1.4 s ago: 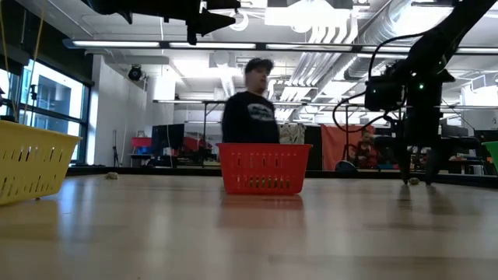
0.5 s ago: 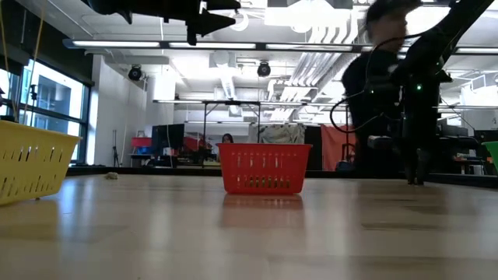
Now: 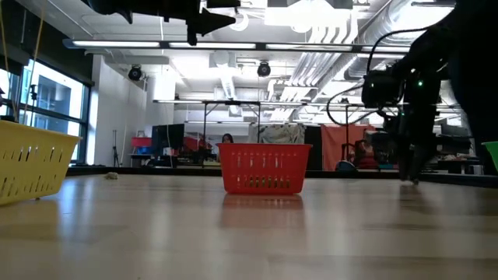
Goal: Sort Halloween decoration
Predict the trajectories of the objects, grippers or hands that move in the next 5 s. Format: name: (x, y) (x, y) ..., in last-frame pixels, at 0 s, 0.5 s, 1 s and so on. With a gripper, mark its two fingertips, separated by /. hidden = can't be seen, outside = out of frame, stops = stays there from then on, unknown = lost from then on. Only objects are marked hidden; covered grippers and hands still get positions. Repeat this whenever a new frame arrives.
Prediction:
small greyish Halloween ornament: (408, 177) (366, 118) (325, 58) (296, 23) (284, 26) hidden hidden hidden hidden hidden hidden
robot's left gripper: (235, 19)/(240, 4) (235, 18)/(240, 3) (236, 18)/(240, 3) (236, 19)/(240, 4) (235, 11)/outside outside outside outside outside outside outside
robot's right gripper: (406, 180)/(410, 180) (349, 133)/(351, 134) (305, 52)/(305, 55) (296, 25)/(296, 28) (281, 25)/(281, 28) (196, 26)/(196, 30) (60, 37)/(63, 42) (13, 103)/(17, 107) outside/(3, 113) (53, 53)/(69, 80) (207, 75)/(209, 88)

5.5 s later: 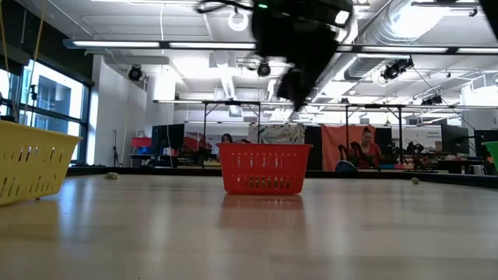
small beige skull ornament: (111, 176) (111, 176) (111, 176) (111, 176) (111, 176) (111, 176) (111, 176) (113, 176) (112, 176) (113, 174) (120, 169)
robot's left gripper: outside outside (237, 16)/(239, 1) (206, 71)/(213, 60) (109, 144)/(114, 144) (112, 168)/(106, 169) (116, 174)/(104, 174) (123, 177)/(111, 177) (113, 180)/(106, 180) (113, 176)/(111, 176) (121, 169)/(119, 169)
robot's right gripper: (303, 92)/(295, 108) (329, 36)/(325, 55) outside/(305, 12) (303, 12)/(303, 26) (302, 21)/(305, 34) (303, 22)/(306, 37) (303, 31)/(308, 46) (304, 36)/(308, 50) stops

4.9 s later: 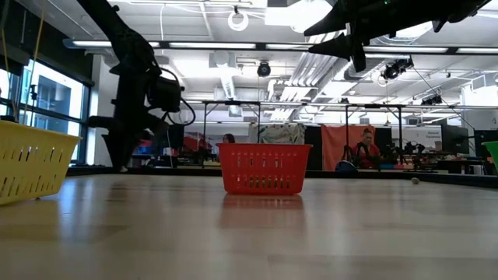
small beige skull ornament: (121, 169) (120, 169) (129, 159) (163, 127) (198, 51) hidden hidden hidden hidden hidden hidden
robot's left gripper: (122, 169)/(121, 169) (120, 168)/(119, 168) (130, 160)/(129, 160) (165, 129)/(164, 129) (200, 56)/(200, 54) outside outside outside outside outside outside
robot's right gripper: (304, 35)/(308, 50) (305, 41)/(310, 56) (305, 41)/(310, 56) (305, 41)/(310, 55) (303, 28)/(307, 43) outside outside outside (303, 4)/(302, 20) (303, 14)/(303, 29) (303, 19)/(304, 34)

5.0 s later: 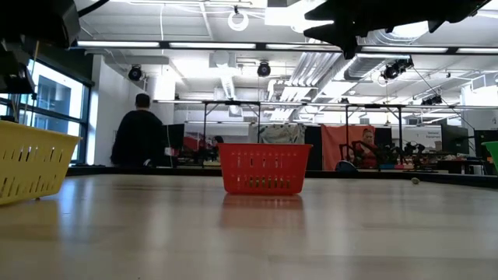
robot's right gripper: (303, 19)/(304, 34) (304, 21)/(304, 36) (305, 28)/(305, 43) outside/(303, 7) outside outside outside/(308, 8) outside/(309, 17) stops

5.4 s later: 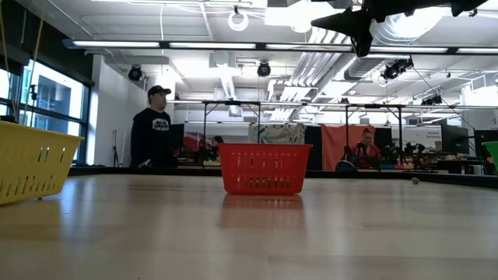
robot's left gripper: outside outside outside outside outside outside outside outside outside outside (28, 3)/outside

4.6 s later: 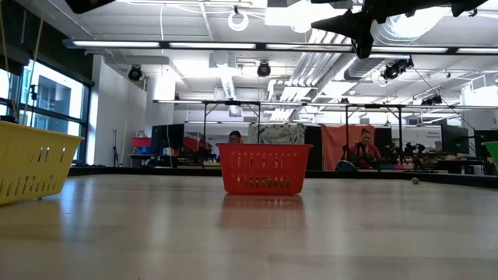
robot's left gripper: outside (9, 27)/(2, 20) outside outside (158, 21)/(159, 1) (222, 6)/outside (219, 18)/(223, 0) (214, 39)/(216, 22) (211, 42)/(212, 26) stops
robot's right gripper: (310, 3)/(311, 25) (310, 4)/(311, 26) (311, 8)/(312, 29) (311, 9)/(312, 30) outside/(310, 19) (314, 47)/(323, 57) (376, 120)/(391, 122) (395, 160)/(413, 158) (402, 174)/(421, 176) (409, 184)/(430, 185) (410, 185)/(427, 186)

